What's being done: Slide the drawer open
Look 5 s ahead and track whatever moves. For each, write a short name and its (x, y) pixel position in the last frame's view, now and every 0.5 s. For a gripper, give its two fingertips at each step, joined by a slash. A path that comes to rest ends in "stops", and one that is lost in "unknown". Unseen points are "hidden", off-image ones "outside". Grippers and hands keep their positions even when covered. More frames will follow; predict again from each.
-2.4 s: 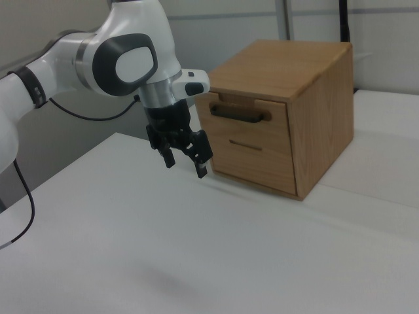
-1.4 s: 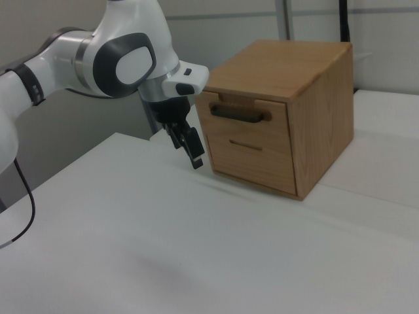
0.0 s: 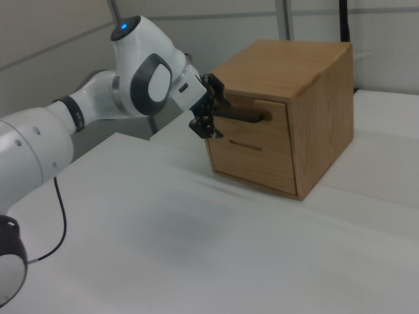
wooden drawer with black handle: (263, 107) (262, 108) (262, 109) (260, 110) (259, 111) (257, 113) (257, 113) (257, 113) (257, 113) (256, 114) (253, 117)
gripper: (224, 136)/(231, 108) (235, 135)/(239, 109) (238, 136)/(241, 118) (233, 125)/(234, 120) (230, 128)/(232, 123) (235, 125)/(238, 120) (224, 127)/(227, 122) (231, 126)/(233, 122) (233, 135)/(239, 118) (228, 137)/(233, 124) (229, 131)/(231, 126)

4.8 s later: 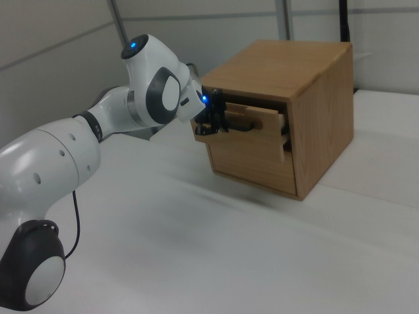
wooden drawer with black handle: (255, 114) (249, 120) (243, 126) (234, 133) (225, 141) (221, 144) (219, 147) (222, 144) stops
gripper: (230, 131)/(231, 126) (227, 132)/(229, 128) (214, 142)/(216, 137) (200, 158)/(203, 153) (194, 172)/(197, 168) (186, 181)/(190, 177) (181, 181)/(189, 169) (173, 181)/(189, 153) (166, 170)/(170, 143) (167, 178)/(152, 161) (172, 182)/(149, 170)

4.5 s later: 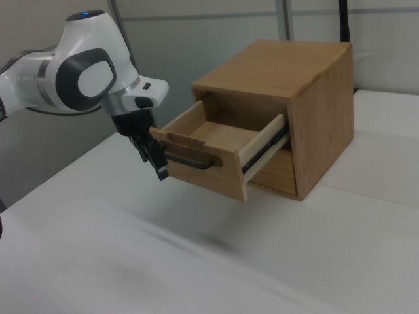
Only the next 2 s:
gripper: (167, 178)/(152, 161) (172, 182)/(149, 170) (167, 179)/(143, 168) (167, 177)/(143, 166) (164, 173)/(140, 161)

